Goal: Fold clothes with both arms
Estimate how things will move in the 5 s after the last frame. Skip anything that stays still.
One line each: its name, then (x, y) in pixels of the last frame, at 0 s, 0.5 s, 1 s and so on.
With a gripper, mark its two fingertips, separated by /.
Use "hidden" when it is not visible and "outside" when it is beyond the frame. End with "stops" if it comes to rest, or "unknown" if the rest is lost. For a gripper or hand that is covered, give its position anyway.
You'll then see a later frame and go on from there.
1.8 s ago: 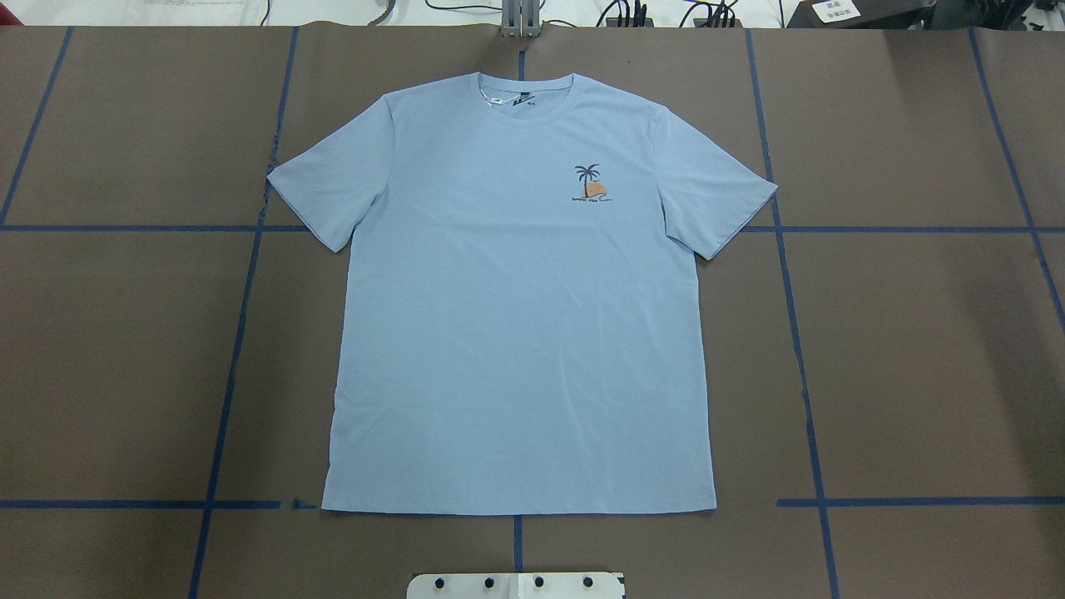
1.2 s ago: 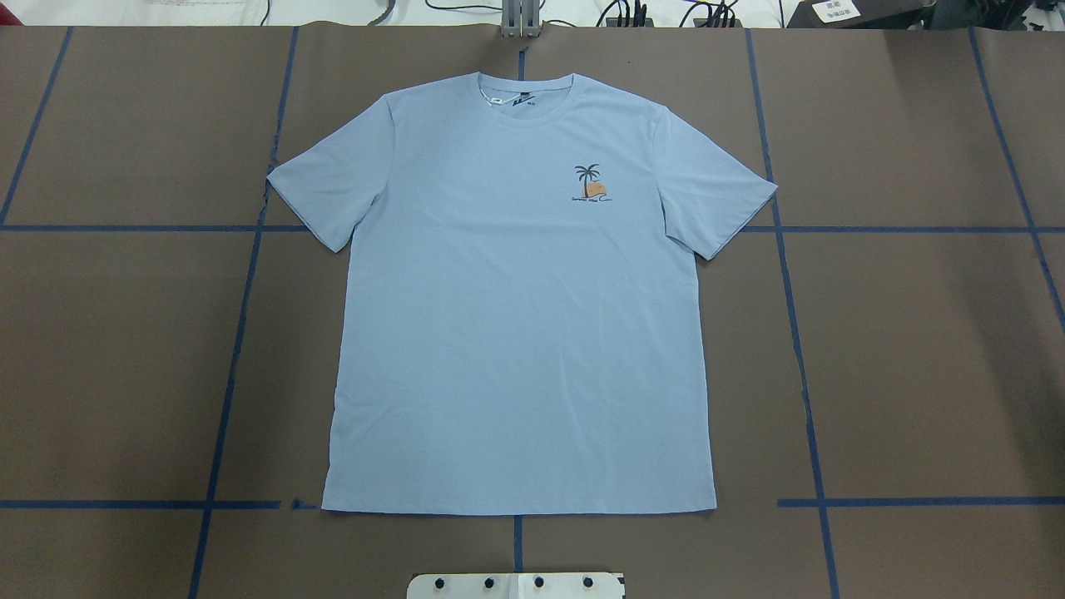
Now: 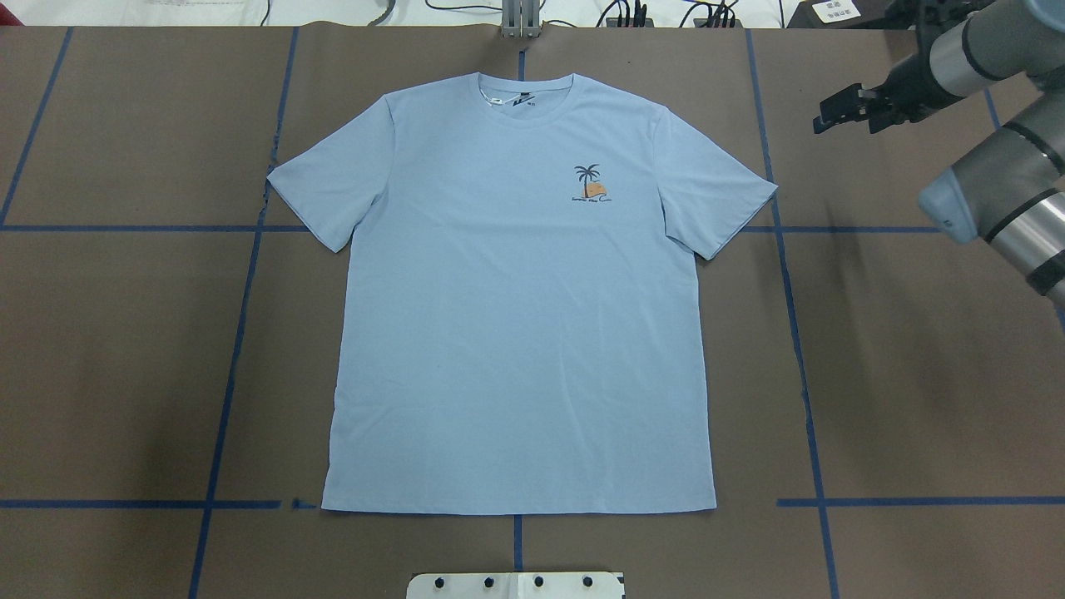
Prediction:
robot's left gripper: outside outside outside outside outside outside outside outside outside outside (104, 107)/(158, 116)
robot's right gripper: (815, 129)/(866, 128) (758, 153)/(807, 153) (744, 182)/(780, 181) (748, 191)/(777, 190) (757, 184)/(760, 184) (734, 170)/(735, 170) (653, 160)/(653, 160) (611, 171)/(612, 172) (581, 169)/(616, 172) (632, 122)/(693, 119) (791, 73)/(851, 64)

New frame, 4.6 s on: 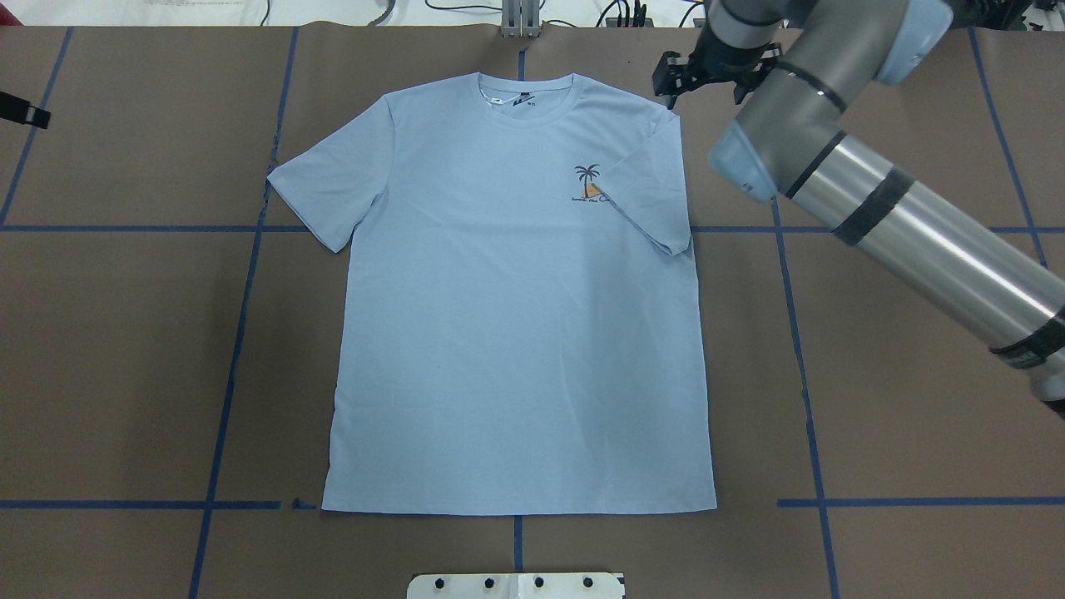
robot's left gripper: outside/(43, 121) (134, 114)/(186, 119) (220, 146)/(261, 143) (253, 155)/(288, 152) (265, 168)/(299, 165) (275, 173)/(296, 171) (296, 166)/(296, 166) (371, 166)/(371, 165) (427, 180)/(428, 180) (425, 183)/(433, 181) (383, 199)/(434, 191)
robot's right gripper: (672, 104)/(734, 99) (839, 66)/(898, 55) (907, 63)/(964, 51) (911, 66)/(968, 53) (913, 68)/(970, 56) (914, 68)/(971, 56) (913, 67)/(970, 55) (913, 67)/(970, 55) (912, 68)/(970, 56) (907, 72)/(964, 60) (839, 120)/(899, 113)

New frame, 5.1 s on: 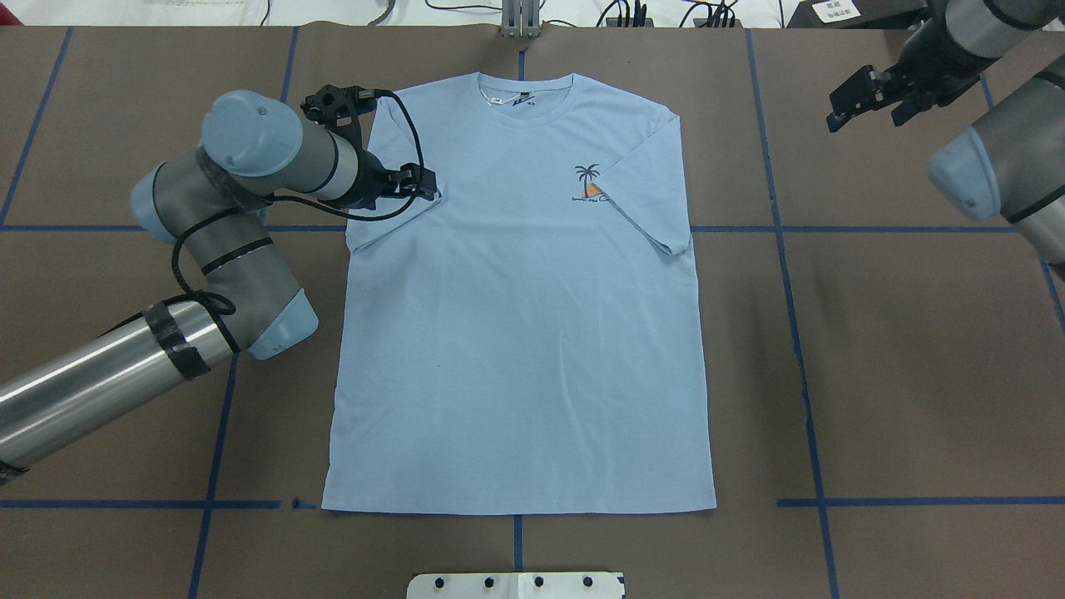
robot's left gripper: (379, 202)/(431, 194) (364, 262)/(418, 257) (315, 380)/(370, 375) (319, 493)/(375, 482) (325, 504)/(362, 497) (322, 504)/(356, 497) (322, 505)/(353, 499) (333, 505)/(343, 503) (346, 506)/(347, 506) stops
robot's right gripper: (827, 132)/(887, 126) (731, 267)/(792, 274) (723, 404)/(784, 421) (711, 444)/(772, 462) (710, 445)/(771, 463) (710, 446)/(771, 464) (710, 446)/(771, 464) (709, 448)/(771, 466) (705, 460)/(757, 486) (681, 468)/(723, 495) (682, 476)/(723, 501)

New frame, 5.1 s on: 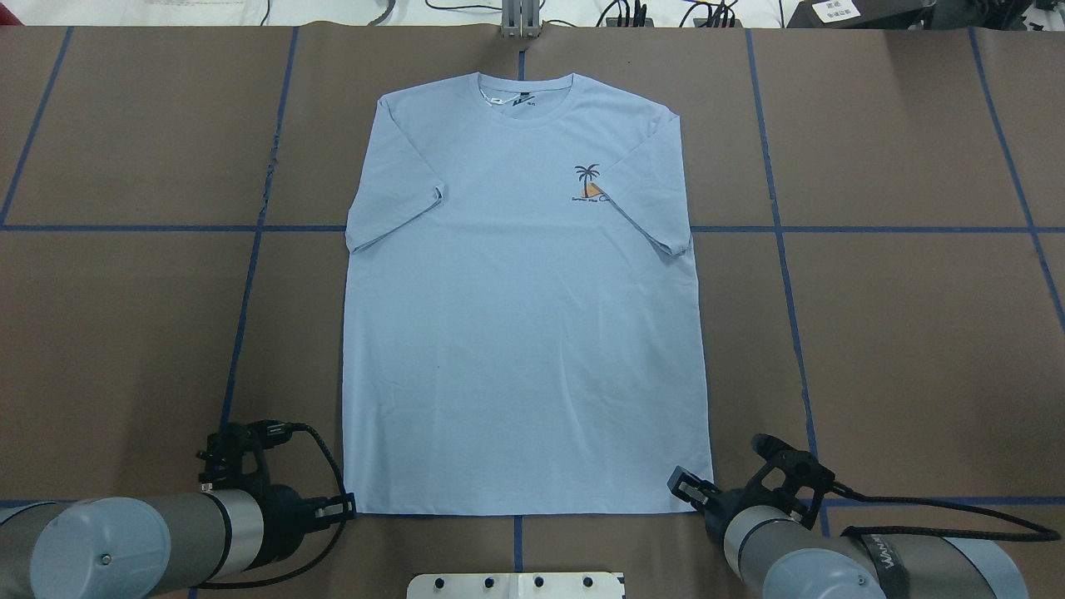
light blue t-shirt: (524, 301) (524, 301) (521, 335) (518, 372) (514, 344) (512, 276) (510, 270) (508, 264) stops
robot's left gripper: (353, 507)/(353, 506) (353, 506)/(354, 506) (354, 512)/(354, 512) (310, 559)/(311, 559) (283, 473)/(284, 472) (275, 291)/(276, 291) (291, 224)/(291, 224) (324, 194)/(324, 194) (335, 187)/(335, 187) stops
robot's right gripper: (683, 477)/(723, 502) (688, 485)/(713, 500) (707, 491)/(708, 491) (746, 503)/(748, 504) (770, 419)/(772, 420) (733, 282)/(735, 283) (691, 218)/(692, 219) (669, 172)/(670, 173) (651, 169)/(652, 170) (654, 171)/(655, 171) (655, 170)/(665, 172)

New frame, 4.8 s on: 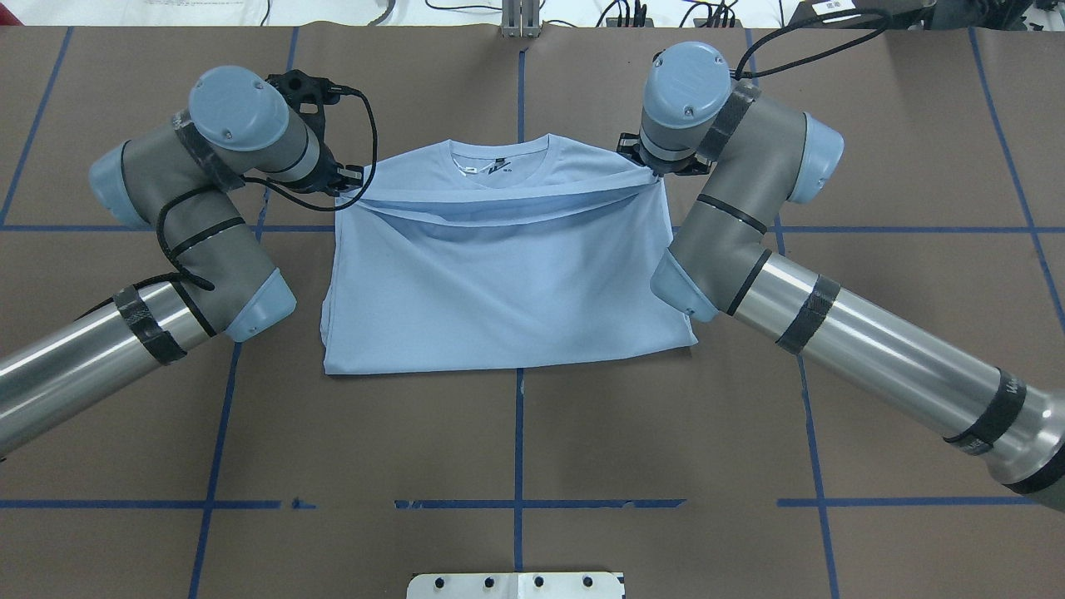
light blue t-shirt: (508, 261) (508, 261) (508, 261) (508, 261) (508, 261) (503, 262) (483, 273) (459, 253) (425, 231) (386, 209) (374, 203)
robot's left gripper: (336, 190)/(337, 190) (327, 191)/(359, 193) (315, 274)/(373, 275) (312, 330)/(369, 332) (334, 349)/(363, 350) (332, 359)/(339, 359) (299, 367)/(299, 367) (253, 266)/(254, 266) (240, 156)/(240, 156) (213, 91)/(216, 92) (209, 91)/(251, 105)
robot's right gripper: (658, 171)/(660, 171) (645, 164)/(680, 169) (634, 161)/(692, 167) (635, 162)/(693, 168) (636, 163)/(694, 169) (636, 164)/(694, 170) (634, 165)/(693, 171) (633, 164)/(691, 171) (630, 163)/(689, 169) (624, 162)/(683, 169) (558, 179)/(613, 193)

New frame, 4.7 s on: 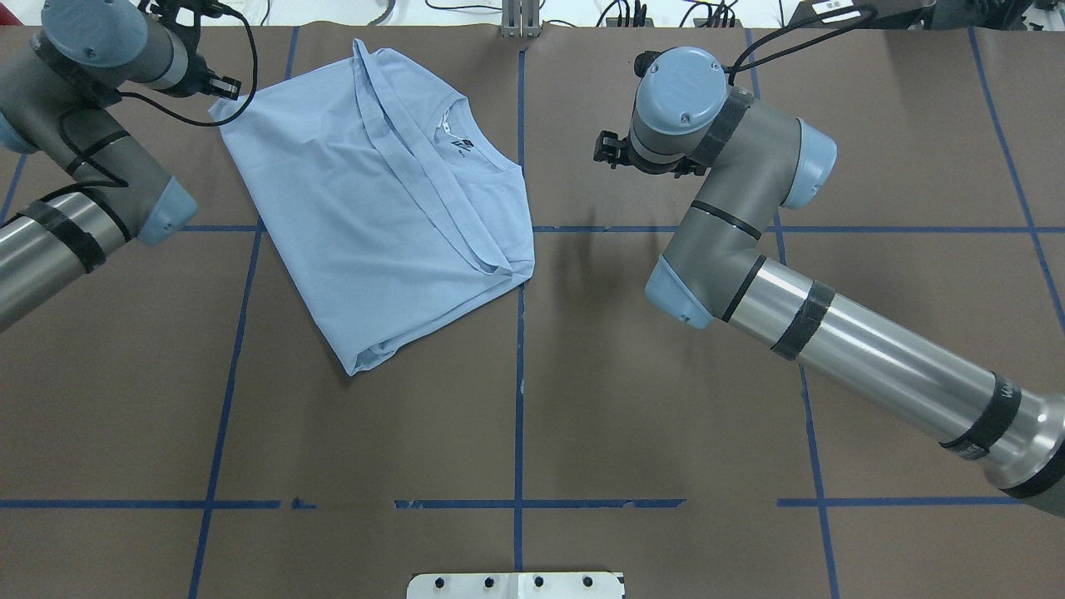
light blue t-shirt: (374, 203) (374, 203) (374, 203) (374, 203) (379, 205) (404, 214) (429, 224) (476, 258) (509, 297) (527, 332) (527, 333)
robot's left gripper: (211, 87)/(224, 91) (202, 89)/(257, 107) (199, 92)/(254, 111) (198, 92)/(254, 111) (198, 93)/(253, 111) (196, 94)/(252, 112) (199, 98)/(255, 116) stops
robot's right gripper: (614, 164)/(672, 172) (532, 189)/(584, 204) (512, 223)/(547, 233) (510, 235)/(543, 244) (512, 239)/(543, 246) (525, 241)/(526, 241) (543, 242)/(545, 242) (623, 305)/(624, 305) (638, 412)/(639, 412) (635, 450)/(637, 451) (598, 459)/(646, 458)

